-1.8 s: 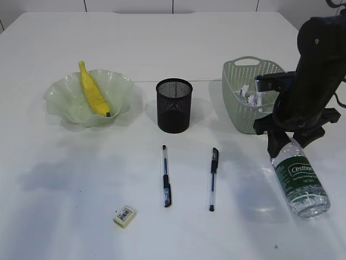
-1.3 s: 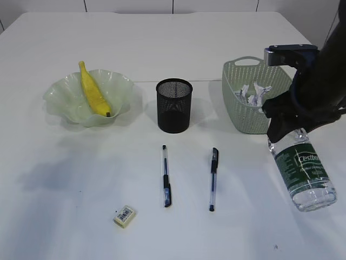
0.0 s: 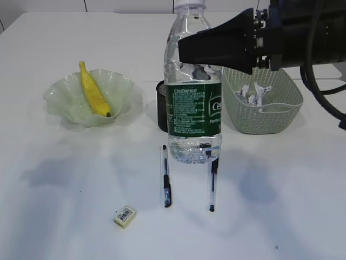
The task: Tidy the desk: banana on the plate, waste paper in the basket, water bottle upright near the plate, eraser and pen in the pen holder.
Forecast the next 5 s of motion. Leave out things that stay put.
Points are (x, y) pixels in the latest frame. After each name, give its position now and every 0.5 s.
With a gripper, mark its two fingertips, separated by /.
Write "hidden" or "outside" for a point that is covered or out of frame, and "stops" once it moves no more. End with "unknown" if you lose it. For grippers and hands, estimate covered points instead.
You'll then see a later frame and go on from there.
clear water bottle with green label: (193, 86) (190, 82) (190, 80) (190, 75) (190, 72) (191, 71) (193, 69) (193, 69) (192, 70) (180, 77) (168, 84)
robot's left gripper: outside outside/(1, 113) (34, 90)/(59, 93) (49, 74)/(72, 78) (49, 127)/(69, 133) (15, 113)/(40, 117) (44, 92)/(66, 95) (89, 73)/(105, 82) (123, 80)/(133, 91) (153, 89)/(163, 105) (155, 91)/(165, 100)
robot's right gripper: (181, 48)/(191, 46) (179, 42)/(186, 39) (179, 42)/(187, 39) (179, 39)/(188, 37) (179, 34)/(188, 33) (180, 34)/(190, 32) (182, 33)/(193, 32) (183, 33)/(193, 32) (182, 33)/(192, 32) (171, 37)/(180, 35) (156, 45)/(164, 40)

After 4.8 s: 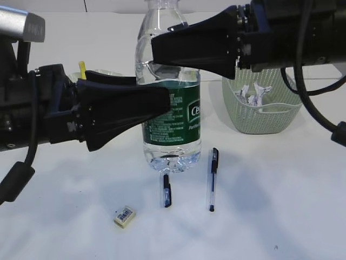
clear water bottle with green label: (169, 84) (167, 85) (156, 88) (151, 89) (150, 89) (141, 86) (88, 60) (62, 61) (65, 63) (70, 72) (81, 99)
robot's left gripper: (155, 91)/(165, 103) (155, 91)/(165, 99) (157, 95)/(165, 103) (158, 96)/(165, 104) (159, 96)/(164, 103) (153, 93)/(161, 102) (98, 68)/(107, 70) (69, 66)/(79, 68) (68, 67)/(80, 71) (75, 75)/(88, 84) (84, 107)/(96, 116)
robot's right gripper: (157, 45)/(166, 40) (155, 45)/(163, 40) (144, 43)/(153, 38) (134, 45)/(145, 39) (134, 46)/(145, 39) (142, 76)/(160, 64) (163, 111)/(181, 98) (241, 144)/(266, 129) (267, 153)/(293, 135) stops

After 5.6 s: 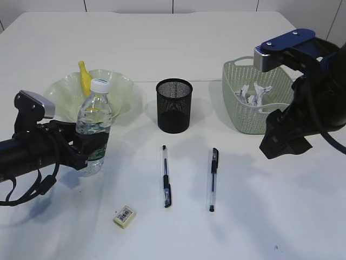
clear water bottle with green label: (94, 128) (94, 126) (94, 124) (93, 125) (89, 130) stops
robot's left gripper: (96, 128)/(109, 136) (95, 128)/(109, 135) (96, 130)/(110, 136) (94, 129)/(109, 135) (91, 143)/(108, 150) (87, 135)/(107, 144) (77, 105)/(101, 117) (51, 63)/(81, 73) (17, 59)/(46, 61) outside/(25, 109) outside/(2, 122)

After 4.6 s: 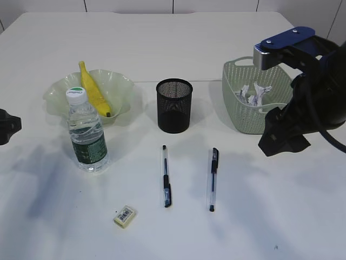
robot's left gripper: outside/(22, 120) outside outside outside outside outside stops
robot's right gripper: (267, 150)/(292, 132) (265, 150)/(291, 132) (260, 140)/(287, 124) (206, 154)/(231, 134) (144, 174)/(166, 154) (133, 210)/(156, 188) (118, 228)/(142, 205) (113, 226)/(136, 204) (115, 232)/(137, 209) (114, 232)/(136, 209) (118, 226)/(131, 213)

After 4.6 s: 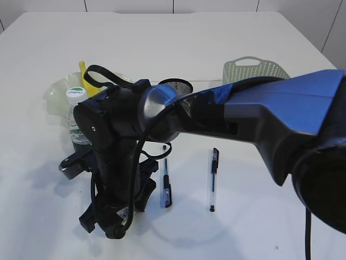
small yellow eraser: (125, 216) hidden hidden hidden hidden (187, 96) hidden hidden hidden (172, 115) (172, 115)
robot's right gripper: (114, 232)/(136, 210) (119, 226)/(131, 213) (116, 220)/(129, 208) (121, 194)/(133, 182) (167, 135)/(179, 128) (181, 100)/(193, 95) (168, 81)/(179, 76) (165, 85)/(176, 81) (164, 84)/(175, 79) (162, 84)/(176, 78) (172, 94)/(188, 89)

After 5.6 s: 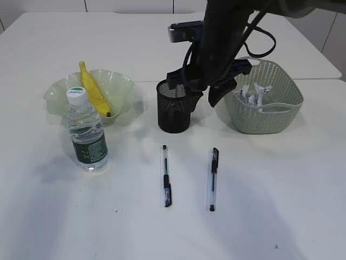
clear pen with black cap: (214, 179) (214, 179) (214, 179) (214, 179) (214, 179) (214, 179) (215, 179) (220, 180) (226, 181) (234, 178) (237, 158)
robot's right gripper: (193, 107)/(211, 103) (201, 136)/(221, 135) (210, 161)/(229, 159) (203, 161)/(222, 162) (203, 163)/(222, 163) (204, 165)/(223, 166) (204, 168)/(222, 168) (208, 168)/(218, 168) (220, 167)/(223, 167) (228, 169)/(230, 169) (231, 147)/(233, 146)

